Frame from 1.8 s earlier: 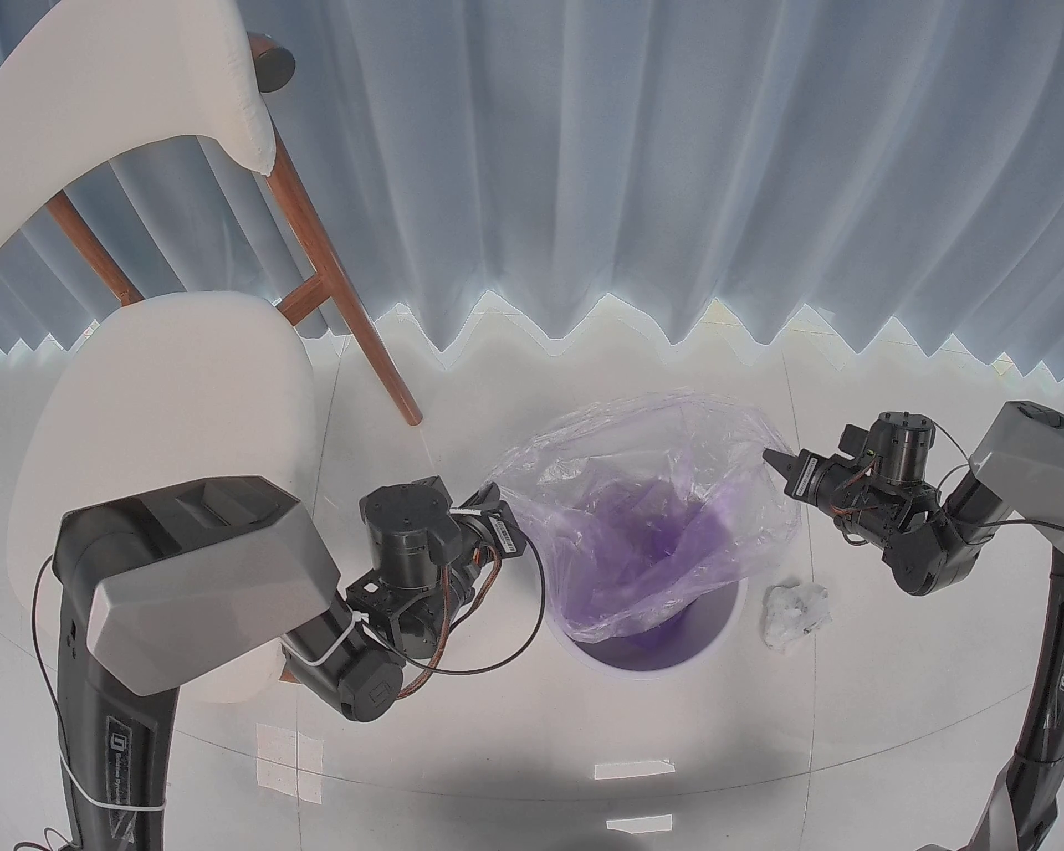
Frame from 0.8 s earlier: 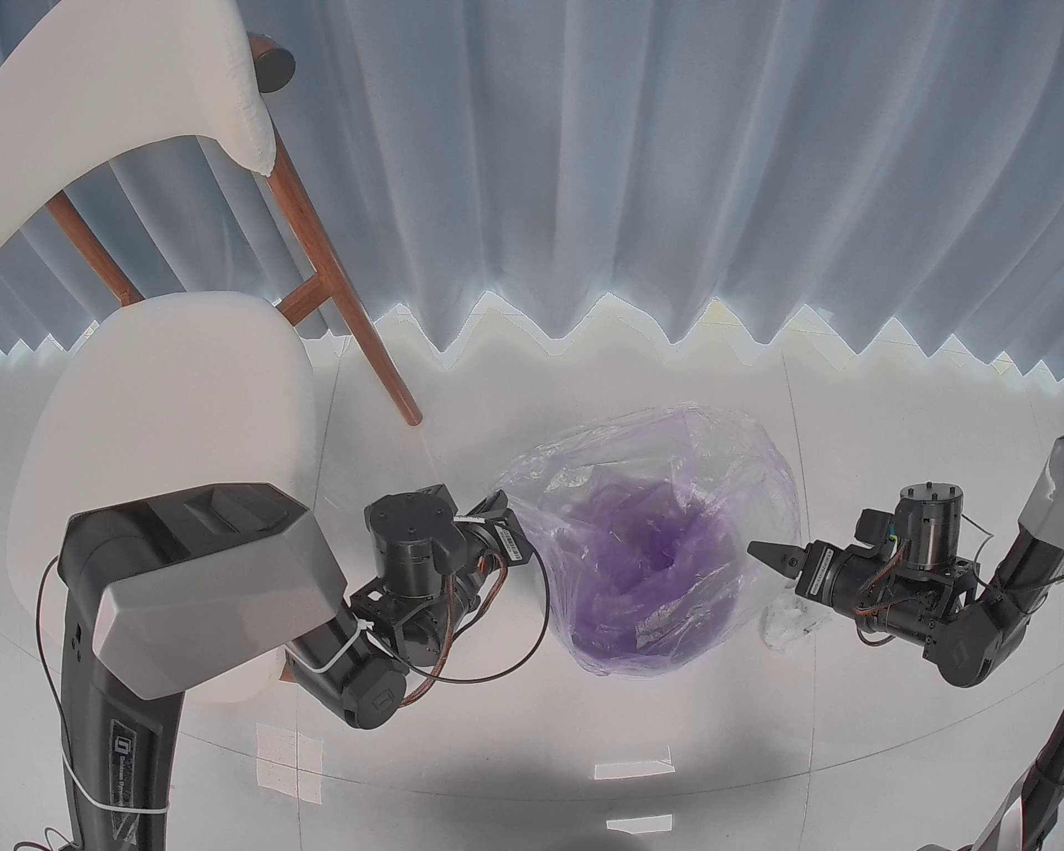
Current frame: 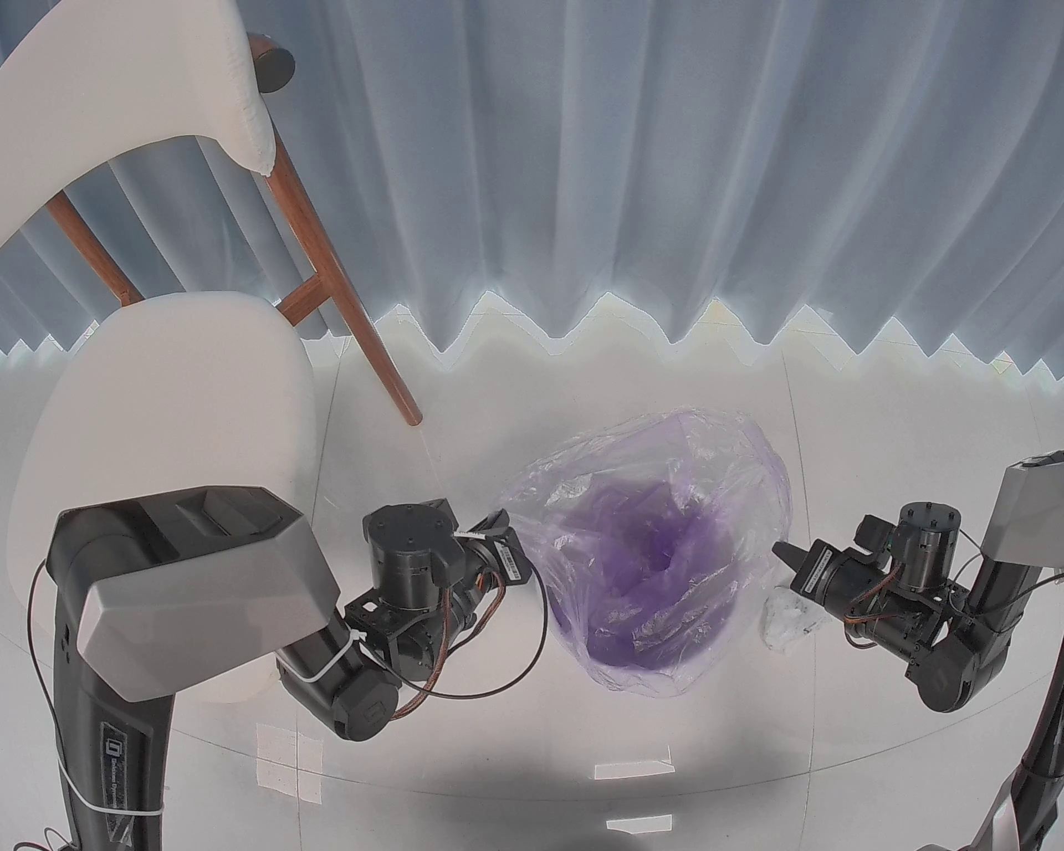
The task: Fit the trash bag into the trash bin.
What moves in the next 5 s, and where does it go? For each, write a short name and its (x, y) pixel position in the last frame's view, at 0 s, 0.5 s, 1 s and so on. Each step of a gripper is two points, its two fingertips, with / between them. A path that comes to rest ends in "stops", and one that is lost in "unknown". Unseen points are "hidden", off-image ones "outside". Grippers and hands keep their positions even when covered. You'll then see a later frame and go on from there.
translucent purple trash bag: (650, 553) (649, 569) (644, 584) (644, 578) (645, 568) (646, 557) stops
robot's left gripper: (499, 515)/(503, 514) (481, 558)/(485, 558) (468, 583)/(471, 583) (468, 562)/(480, 563) (440, 550)/(529, 575) (478, 509)/(554, 551) (531, 528)/(588, 532) (553, 585)/(624, 571) (559, 624)/(629, 600) (545, 646)/(619, 617) (554, 637)/(627, 595)
robot's right gripper: (777, 550)/(780, 552) (807, 561)/(810, 562) (818, 578)/(821, 579) (814, 568)/(823, 570) (795, 549)/(846, 559) (799, 537)/(853, 538) (774, 566)/(830, 566) (790, 549)/(847, 550) (798, 529)/(856, 531) (798, 532)/(857, 533) (796, 539)/(855, 537)

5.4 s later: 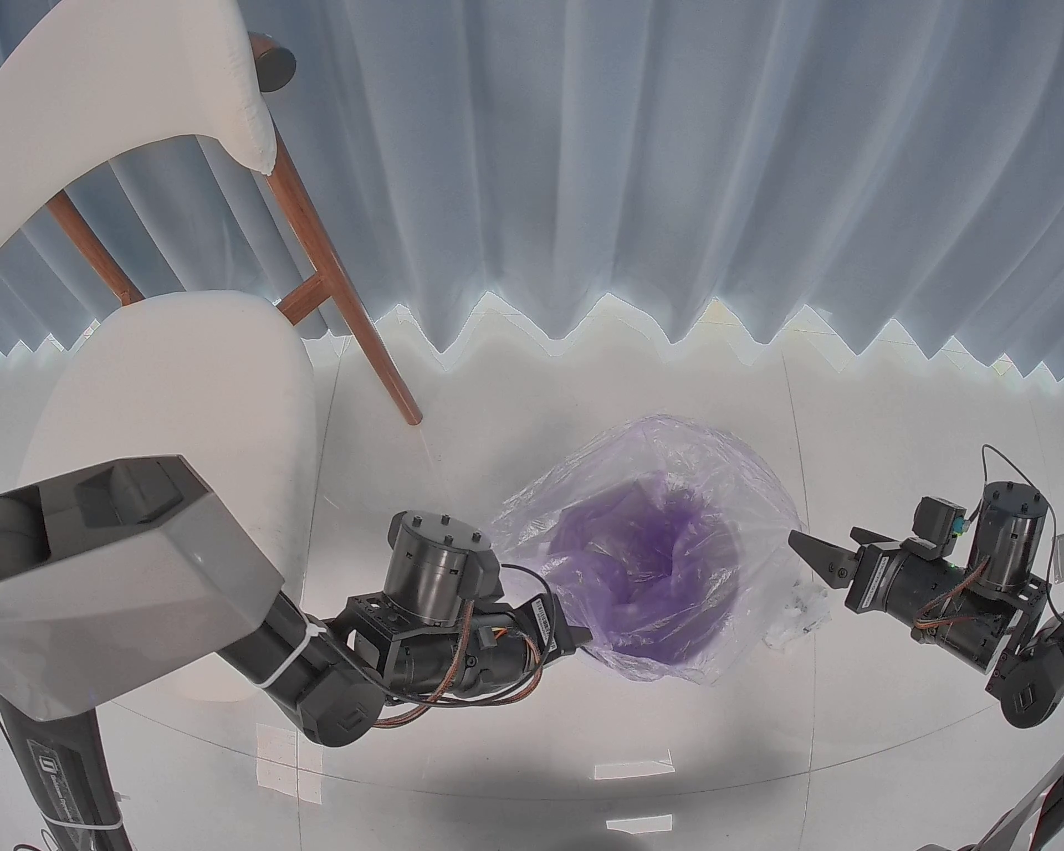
translucent purple trash bag: (647, 555) (638, 562) (630, 566) (630, 567) (631, 567) (633, 568) (637, 567) (645, 563) (643, 570) (602, 516) (583, 495)
round white trash bin: (642, 573) (642, 573) (642, 573) (642, 573) (642, 573) (642, 573) (642, 573) (642, 573) (642, 573) (602, 529) (583, 510)
robot's left gripper: (585, 635)/(589, 633) (562, 672)/(566, 671) (538, 712)/(542, 711) (506, 710)/(589, 703) (481, 642)/(575, 635) (428, 563)/(522, 553) (426, 569)/(520, 564) (420, 578)/(514, 582) (433, 519)/(523, 514) (433, 527)/(523, 522) (429, 487)/(521, 477)
robot's right gripper: (795, 540)/(854, 538) (794, 545)/(853, 542) (788, 566)/(849, 559) (786, 574)/(847, 566) (752, 602)/(813, 597) (716, 624)/(778, 622) (752, 604)/(756, 604) (767, 647)/(771, 647) (745, 661)/(771, 657) (742, 633)/(806, 624) (730, 549)/(796, 540)

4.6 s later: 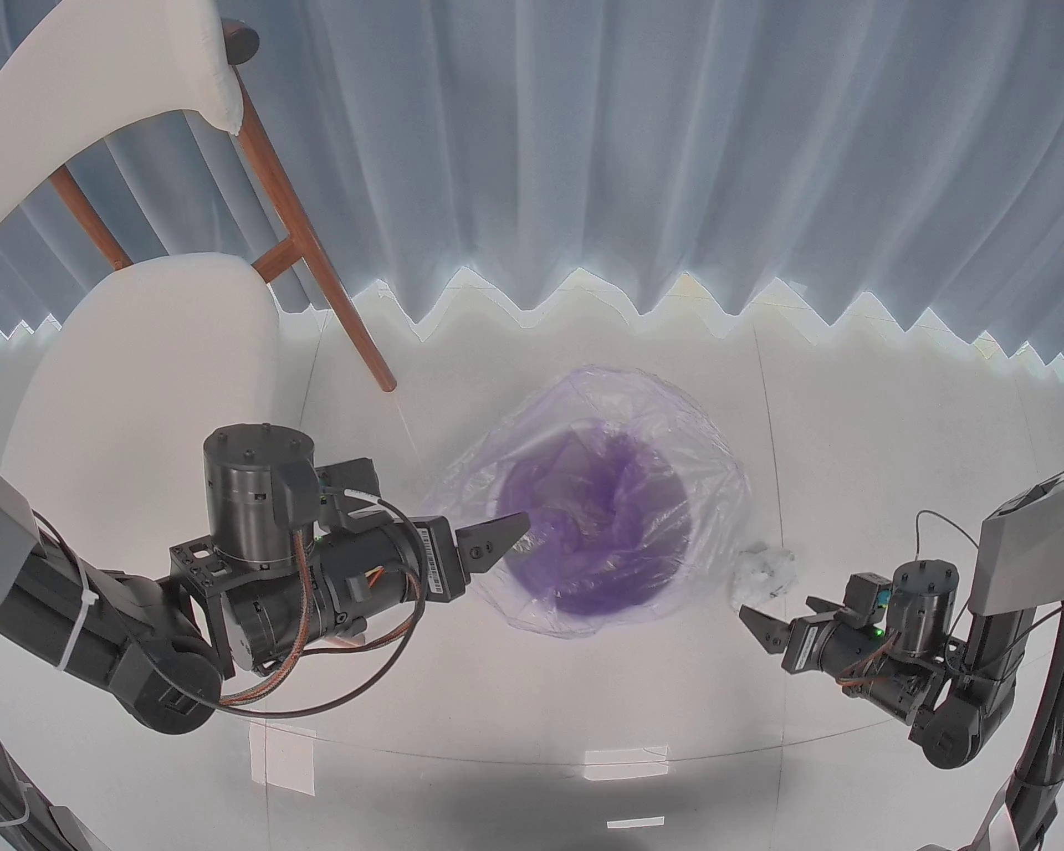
translucent purple trash bag: (593, 505) (580, 493) (566, 480) (554, 469) (553, 468) (577, 477) (576, 482) (572, 505) (567, 528) (568, 554) (587, 592)
round white trash bin: (593, 520) (580, 508) (566, 495) (554, 484) (553, 483) (577, 492) (577, 496) (580, 516) (582, 536) (587, 558) (607, 592)
robot's left gripper: (433, 523)/(523, 518) (428, 487)/(519, 477) (413, 466)/(507, 468) (414, 397)/(507, 387) (426, 388)/(522, 373) (426, 339)/(520, 317) (446, 294)/(531, 264) (441, 365)/(528, 346) (430, 357)/(523, 351) (430, 360)/(526, 360) (448, 428)/(542, 442)
robot's right gripper: (746, 615)/(810, 608) (715, 541)/(782, 530) (632, 524)/(707, 504) (638, 485)/(711, 472) (637, 472)/(710, 460) (675, 418)/(747, 411) (634, 463)/(707, 450) (641, 477)/(710, 465) (625, 502)/(688, 489) (659, 502)/(668, 500) (740, 541)/(750, 538)

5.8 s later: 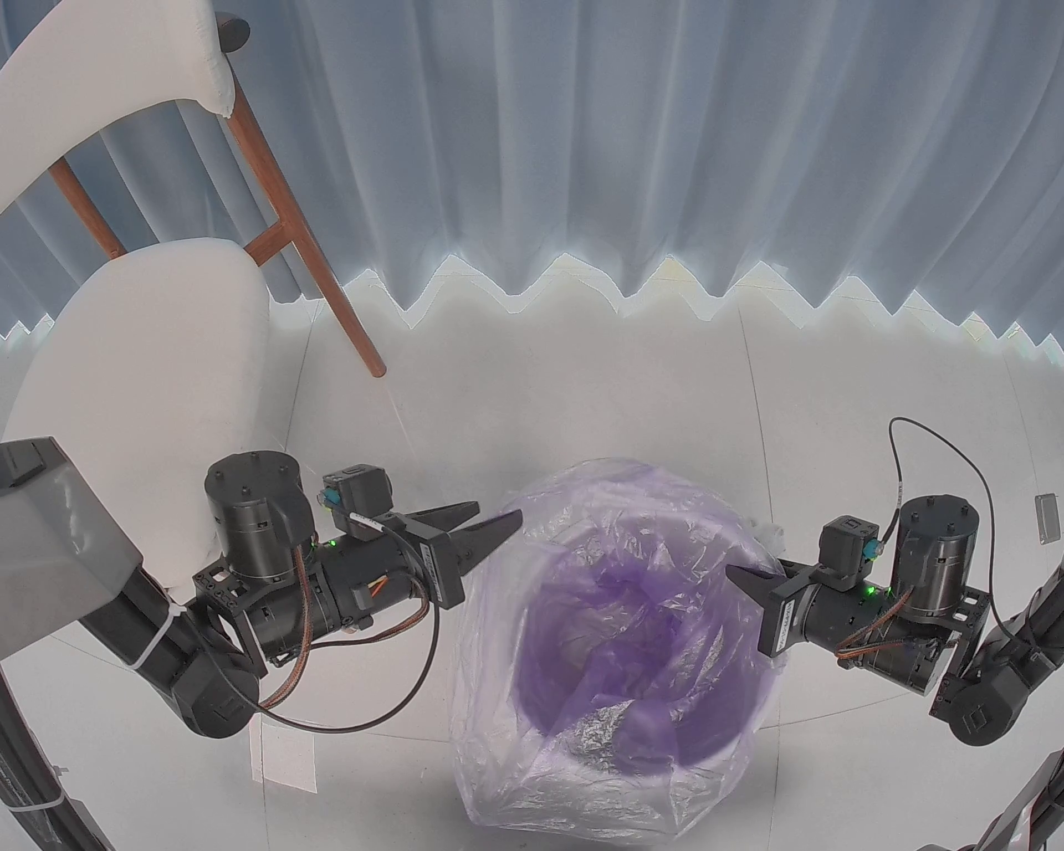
translucent purple trash bag: (619, 652) (608, 640) (610, 629) (636, 595) (648, 550) (644, 509) (641, 467) (631, 467) (625, 476) (634, 474) (643, 450)
round white trash bin: (638, 645) (627, 648) (627, 624) (651, 569) (666, 524) (667, 491) (668, 459) (654, 461) (641, 467) (644, 447) (662, 413)
robot's left gripper: (476, 504)/(517, 515) (495, 465)/(499, 464) (490, 468)/(494, 468) (493, 472)/(497, 472) (441, 460)/(502, 447) (460, 448)/(533, 414) (505, 553)/(590, 528) (542, 567)/(624, 536) (601, 563)/(614, 555) (647, 657)/(652, 656) (592, 629)/(596, 628)
robot's right gripper: (732, 569)/(742, 565) (713, 560)/(722, 553) (720, 543)/(728, 537) (766, 461)/(773, 457) (775, 450)/(783, 448) (782, 418)/(790, 421) (763, 425)/(771, 429) (747, 431)/(755, 434) (735, 434)/(743, 437) (738, 418)/(746, 421) (761, 389)/(768, 393)

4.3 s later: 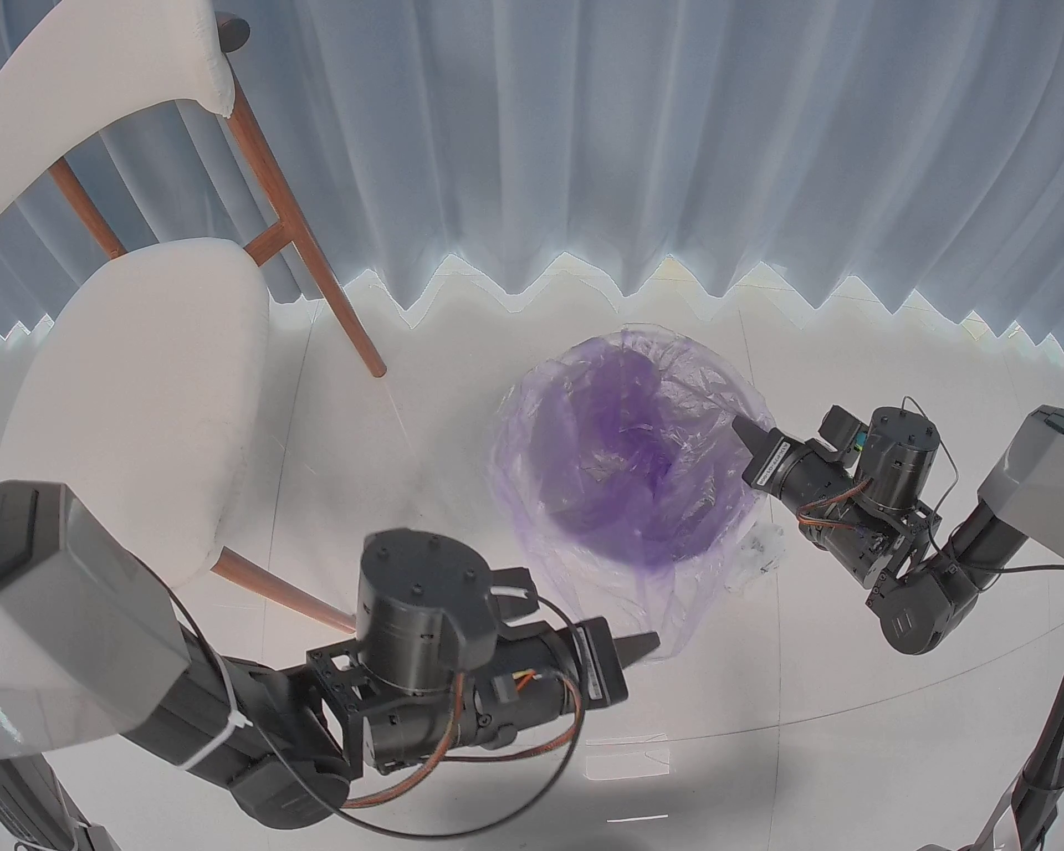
translucent purple trash bag: (633, 477) (635, 470) (655, 419) (663, 413) (664, 430) (658, 450) (615, 552) (610, 567) (601, 610) (598, 627) (607, 620)
round white trash bin: (643, 455) (645, 434) (687, 381) (698, 367) (700, 379) (692, 397) (649, 504) (636, 532) (623, 576) (619, 593) (624, 586)
robot's left gripper: (649, 637)/(654, 635) (611, 649)/(616, 648) (581, 601)/(585, 600) (572, 605)/(642, 587) (500, 597)/(594, 566) (393, 439)/(452, 361) (409, 465)/(471, 407) (436, 545)/(514, 519) (465, 570)/(547, 553) (495, 612)/(539, 606) (516, 602)/(526, 600)
robot's right gripper: (739, 424)/(747, 427) (746, 406)/(754, 411) (786, 362)/(793, 368) (795, 350)/(802, 356) (794, 361)/(801, 367) (789, 376)/(796, 382) (747, 444)/(755, 446) (734, 453)/(744, 451) (704, 519)/(715, 515) (684, 536)/(696, 531) (659, 544)/(708, 521)

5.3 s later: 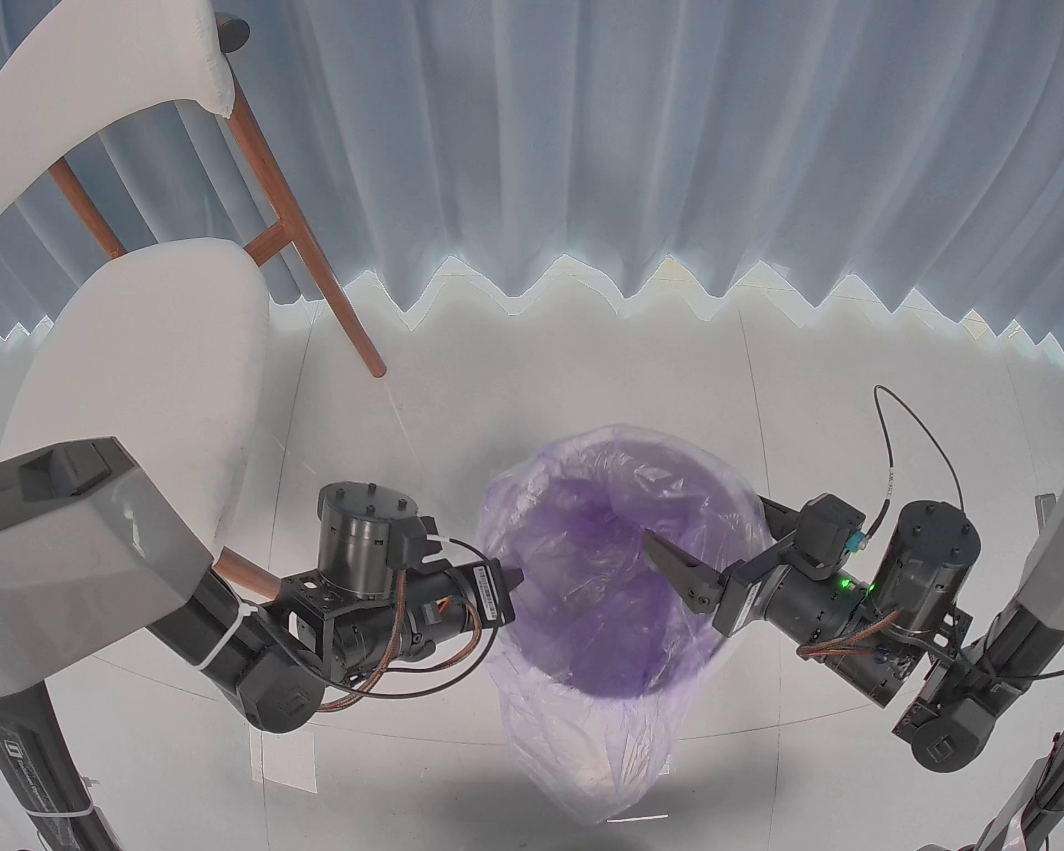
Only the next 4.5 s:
translucent purple trash bag: (619, 602) (633, 563) (635, 561) (638, 559) (638, 551) (649, 533) (649, 529) (627, 524) (611, 528) (600, 539)
round white trash bin: (632, 568) (617, 534) (624, 540) (631, 546) (633, 544) (639, 517) (638, 518) (621, 512) (607, 515) (597, 524)
robot's left gripper: (510, 576)/(520, 574) (499, 545)/(508, 542) (503, 538)/(512, 536) (508, 544)/(518, 541) (506, 540)/(516, 538) (513, 514)/(522, 511) (509, 516)/(517, 512) (493, 508)/(502, 504) (506, 496)/(515, 493) (498, 507)/(507, 505)
robot's right gripper: (650, 540)/(732, 501) (738, 460)/(814, 444) (722, 452)/(797, 440) (734, 410)/(803, 416) (735, 355)/(779, 394) (769, 321)/(809, 365) (791, 301)/(829, 349) (799, 331)/(844, 370) stops

